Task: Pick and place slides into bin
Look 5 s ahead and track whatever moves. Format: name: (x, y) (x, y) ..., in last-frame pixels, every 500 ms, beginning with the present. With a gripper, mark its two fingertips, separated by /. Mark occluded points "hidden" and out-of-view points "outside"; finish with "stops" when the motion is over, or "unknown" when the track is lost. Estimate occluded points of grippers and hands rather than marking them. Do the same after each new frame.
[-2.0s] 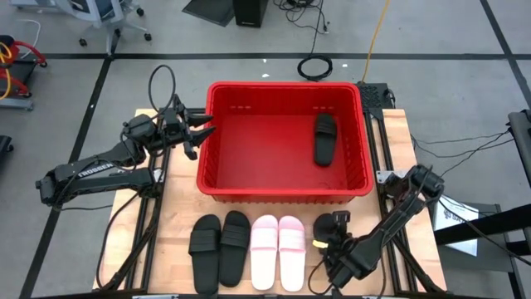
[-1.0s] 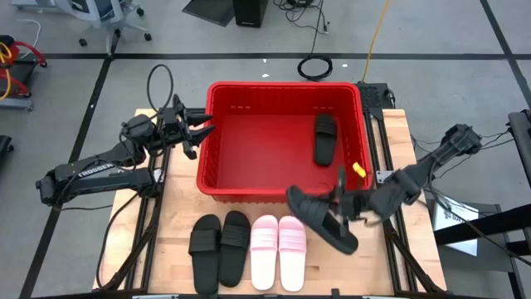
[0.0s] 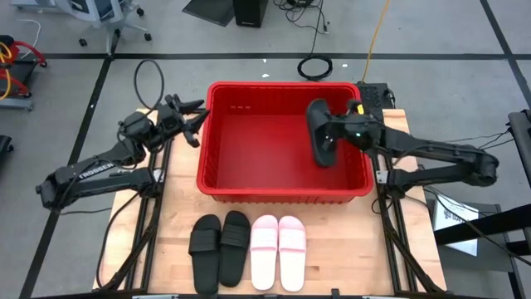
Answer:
black slide: (320, 133) (325, 143) (330, 153) (333, 160) stops
left gripper: (205, 100)/(210, 110) (204, 100)/(209, 109) (204, 99)/(209, 108) (203, 98)/(208, 107) (203, 98)/(208, 107) (203, 98)/(208, 107) (203, 98)/(208, 107) (203, 98)/(208, 107) (203, 98)/(208, 107) (207, 107)/(209, 118) (210, 123)/(209, 135)
right gripper: (316, 125)/(316, 130) (319, 134)/(319, 140) (321, 144)/(321, 149) (322, 150)/(322, 155) (322, 149)/(322, 156) (321, 145)/(322, 159) (320, 141)/(321, 159) (319, 135)/(318, 155) (317, 140)/(317, 162) (311, 167)/(316, 190) (305, 195)/(309, 218)

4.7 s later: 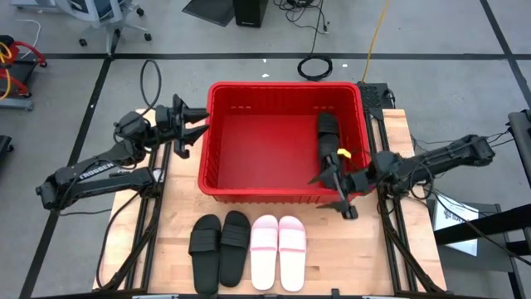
pink slide: (292, 252) (292, 252) (292, 252) (292, 252) (293, 252) (294, 251) (294, 249) (297, 249) (302, 251) (298, 249) (285, 242)
left gripper: (210, 114)/(210, 125) (211, 129)/(209, 142) (212, 137)/(209, 150) (213, 140)/(210, 153) stops
right gripper: (308, 184)/(316, 207) (303, 203)/(304, 226) (295, 217)/(295, 238) (292, 230)/(293, 250) (292, 236)/(293, 255) (293, 232)/(294, 252) (293, 235)/(295, 246) (295, 236)/(297, 242) (298, 235)/(300, 241) (292, 232)/(295, 237) (278, 225)/(283, 231)

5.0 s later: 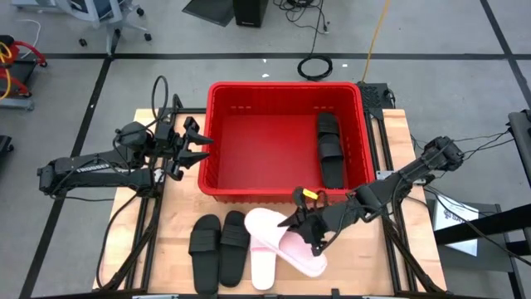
pink slide: (285, 242) (287, 199) (290, 157) (292, 136) (295, 130) (298, 127) (303, 135) stops
left gripper: (213, 141)/(210, 154) (213, 134)/(211, 148) (213, 127)/(212, 141) (210, 117)/(211, 130) (205, 105)/(209, 116) (203, 95)/(208, 105) (207, 94)/(212, 105) stops
right gripper: (278, 225)/(283, 231) (284, 183)/(289, 189) (291, 140)/(295, 146) (293, 122)/(296, 128) (293, 120)/(295, 125) (293, 120)/(294, 125) (294, 129)/(295, 134) (294, 131)/(294, 136) (293, 130)/(294, 136) (293, 127)/(294, 140) (291, 131)/(292, 146)

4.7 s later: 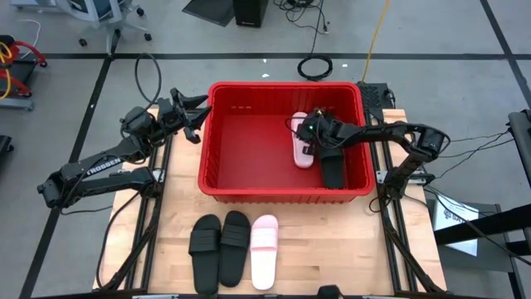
left gripper: (208, 96)/(212, 106) (209, 96)/(212, 107) (209, 97)/(212, 109) (209, 98)/(212, 110) (212, 114)/(211, 127) (213, 130)/(210, 143) (215, 142)/(210, 156) stops
right gripper: (293, 126)/(294, 141) (290, 135)/(291, 149) (287, 143)/(289, 157) (285, 151)/(287, 165) (283, 208)/(290, 221) (278, 233)/(282, 246) (271, 232)/(272, 244) (268, 234)/(270, 245) (265, 236)/(267, 246) (266, 236)/(267, 244) (266, 235)/(268, 241)

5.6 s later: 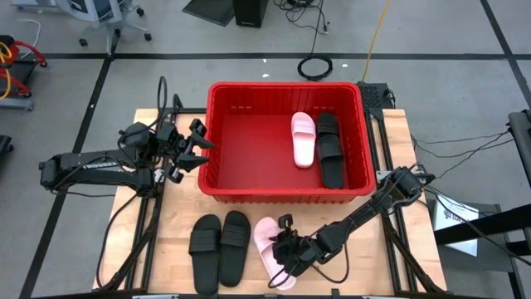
pink slide: (274, 252) (279, 278) (283, 288) (279, 244) (284, 160) (295, 121) (299, 130) (304, 146) (305, 161) stops
left gripper: (215, 145)/(209, 159) (215, 145)/(209, 159) (216, 145)/(209, 159) (216, 145)/(209, 159) (217, 146)/(211, 159) (220, 135)/(217, 148) (217, 116)/(218, 128) (209, 100)/(211, 113) stops
right gripper: (269, 238)/(270, 243) (268, 267)/(272, 271) (272, 283)/(277, 285) (278, 239)/(282, 241) (290, 151)/(293, 157) (300, 110)/(301, 118) (303, 119)/(303, 126) (306, 134)/(307, 140) (307, 147)/(308, 153) stops

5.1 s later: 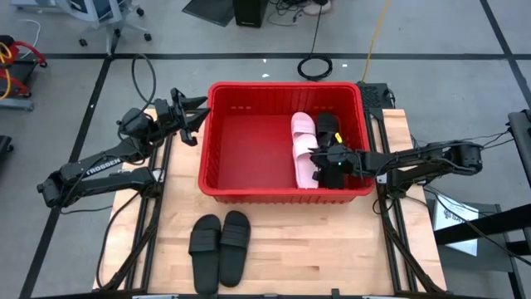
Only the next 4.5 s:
left gripper: (207, 97)/(211, 109) (207, 97)/(211, 109) (208, 97)/(211, 109) (208, 97)/(211, 109) (209, 98)/(211, 109) (209, 98)/(212, 109) (209, 98)/(212, 109) (212, 105)/(213, 117) (215, 117)/(214, 129) (212, 141)/(209, 157)
right gripper: (309, 149)/(309, 154) (309, 147)/(309, 156) (307, 146)/(307, 161) (308, 145)/(307, 161) (310, 144)/(307, 159) (312, 142)/(307, 157) (310, 131)/(303, 146) (309, 128)/(301, 143) (306, 137)/(300, 154) (303, 151)/(300, 170)

